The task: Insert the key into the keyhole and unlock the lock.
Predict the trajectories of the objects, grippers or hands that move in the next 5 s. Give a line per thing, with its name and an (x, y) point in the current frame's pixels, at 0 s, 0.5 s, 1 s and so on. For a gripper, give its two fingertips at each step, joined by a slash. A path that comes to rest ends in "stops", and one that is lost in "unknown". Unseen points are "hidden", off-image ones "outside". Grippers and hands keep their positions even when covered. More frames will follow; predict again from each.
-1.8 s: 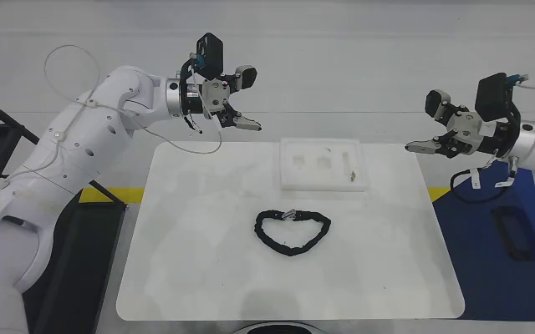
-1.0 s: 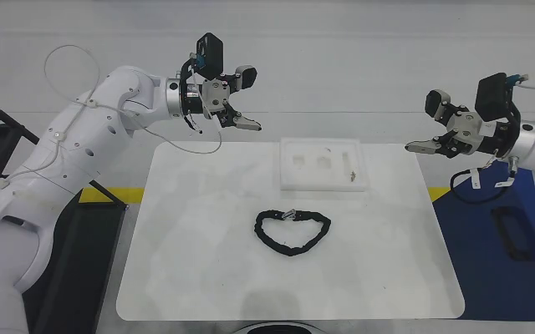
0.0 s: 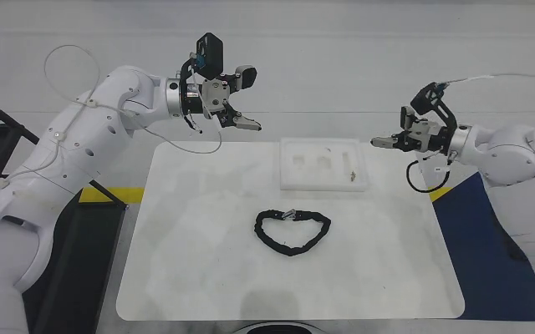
robot's right gripper: (372, 145)/(396, 116) (345, 165)/(375, 148) (335, 169)/(365, 165) (334, 169)/(365, 165) (332, 182)/(362, 174) (331, 180)/(357, 174) (338, 175)/(358, 172) (343, 176)/(356, 174) (346, 177)/(355, 176) (350, 176)/(351, 176) (352, 172)/(353, 172)

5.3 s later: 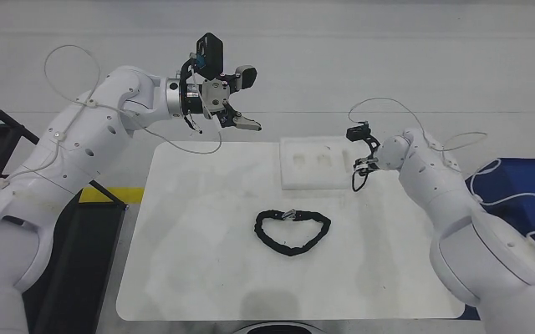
small metal key: (355, 170) (352, 164) (349, 161) (348, 170) (356, 170) stops
robot's left gripper: (255, 71)/(260, 129) (255, 71)/(260, 129) (255, 71)/(260, 129) (255, 71)/(260, 129) (255, 71)/(260, 129) (258, 104)/(265, 155) (264, 150)/(269, 198) (268, 157)/(271, 204) (266, 159)/(273, 205) (269, 182)/(272, 228) (280, 188)/(279, 232)
robot's right gripper: (354, 170)/(355, 169) (352, 161)/(353, 160) (348, 159)/(348, 159) (350, 167)/(350, 167) (359, 167)/(359, 167) stops

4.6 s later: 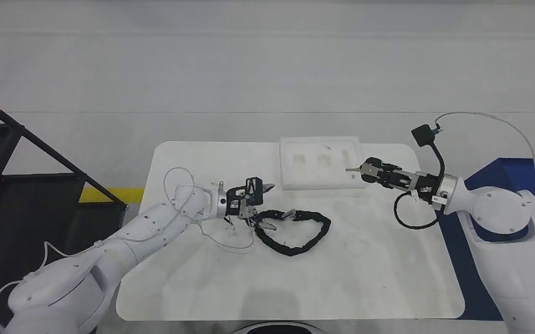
small metal key: (356, 170) (356, 170) (356, 170) (356, 170) (356, 170) (357, 171) (362, 173) (371, 173) (379, 174) (384, 181) (385, 187)
black chain lock: (293, 231) (293, 231) (293, 231) (293, 231) (295, 226) (302, 216) (308, 208) (314, 201) (320, 195) (332, 197) (346, 200)
robot's left gripper: (273, 184)/(275, 230) (281, 189)/(280, 233) (286, 197)/(286, 232) (288, 203)/(289, 224) (293, 199)/(293, 201) (306, 184)/(306, 186) (323, 188)/(323, 190) (331, 169)/(332, 171) (333, 169)/(333, 171) (341, 172)/(342, 174) (364, 180)/(364, 182)
robot's right gripper: (359, 167)/(359, 167) (359, 167)/(359, 167) (359, 167)/(359, 167) (359, 167)/(359, 167) (359, 167)/(359, 167) (359, 167)/(359, 167) (380, 176)/(380, 176) (391, 172)/(391, 172) (388, 173)/(388, 173) (391, 173)/(391, 173) (386, 188)/(386, 189)

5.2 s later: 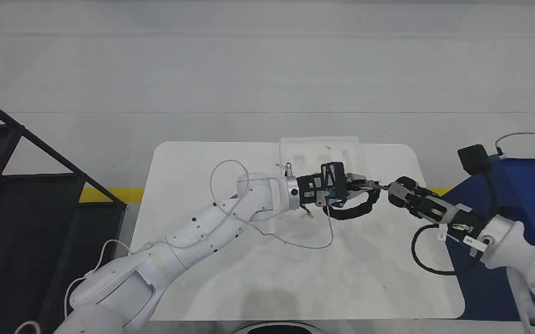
small metal key: (385, 188) (383, 186) (382, 189) (382, 194) (376, 199) (373, 200) (372, 198) (369, 196) (360, 192) (351, 188) (344, 188)
black chain lock: (350, 200) (350, 202) (345, 202) (337, 204) (337, 205) (337, 209) (338, 209) (337, 209) (327, 209) (317, 209) (309, 211)
robot's left gripper: (366, 181)/(367, 183) (366, 181)/(367, 183) (364, 183)/(364, 185) (355, 186)/(355, 188) (355, 188)/(355, 190) (355, 191)/(355, 193) (357, 192)/(357, 193) (359, 191)/(359, 193) (352, 187)/(352, 188) (334, 197)/(334, 199) (326, 193)/(326, 194)
robot's right gripper: (387, 185)/(388, 185) (385, 187)/(385, 187) (381, 190)/(381, 190) (383, 194)/(383, 194) (377, 200)/(377, 200) (374, 200)/(374, 200) (373, 199)/(373, 199) (369, 198)/(370, 198) (360, 191)/(377, 186) (365, 215)/(375, 182) (364, 223)/(373, 187)

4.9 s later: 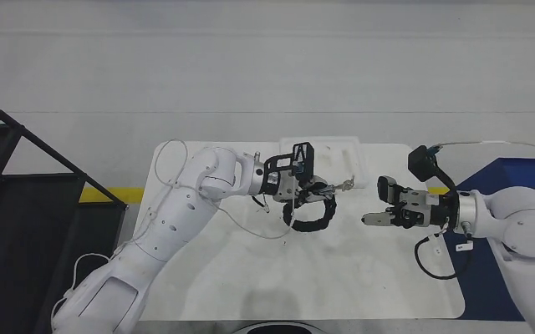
small metal key: (344, 185) (344, 198) (346, 200) (345, 201) (346, 201) (346, 202) (347, 204) (351, 192) (353, 184) (349, 176) (341, 173)
black chain lock: (309, 209) (308, 220) (311, 220) (310, 221) (311, 221) (312, 222) (314, 222) (318, 216) (323, 212) stops
robot's left gripper: (326, 191)/(326, 193) (325, 201)/(325, 203) (327, 204)/(327, 206) (326, 205)/(326, 206) (327, 205)/(327, 207) (328, 204)/(327, 206) (329, 205)/(329, 207) (331, 201)/(331, 203) (333, 191)/(334, 193) (336, 187)/(336, 189) (325, 174)/(325, 175)
robot's right gripper: (364, 223)/(373, 187) (361, 226)/(377, 176) (352, 239)/(362, 179) (343, 221)/(351, 186) (341, 209)/(347, 188) (342, 201)/(342, 199) (340, 204)/(340, 203) (347, 207)/(355, 188) (348, 216)/(359, 182) (334, 208)/(340, 192) (344, 197)/(345, 195)

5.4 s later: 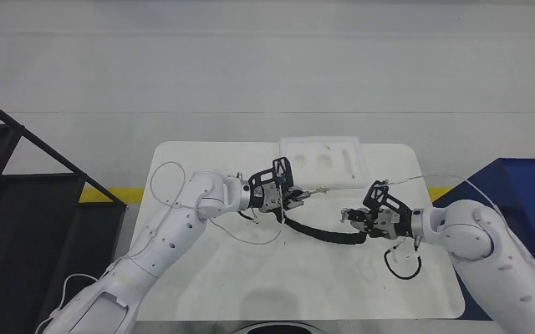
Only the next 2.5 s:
small metal key: (320, 190) (312, 204) (304, 198) (301, 194) stops
robot's left gripper: (302, 197)/(303, 198) (294, 208)/(294, 210) (290, 196)/(294, 222) (284, 144)/(294, 192) (238, 91)/(259, 146) (216, 84)/(236, 143)
robot's right gripper: (351, 223)/(352, 221) (344, 219)/(346, 217) (334, 237)/(347, 217) (341, 226)/(347, 189) (364, 182)/(370, 146) (391, 158)/(399, 117)

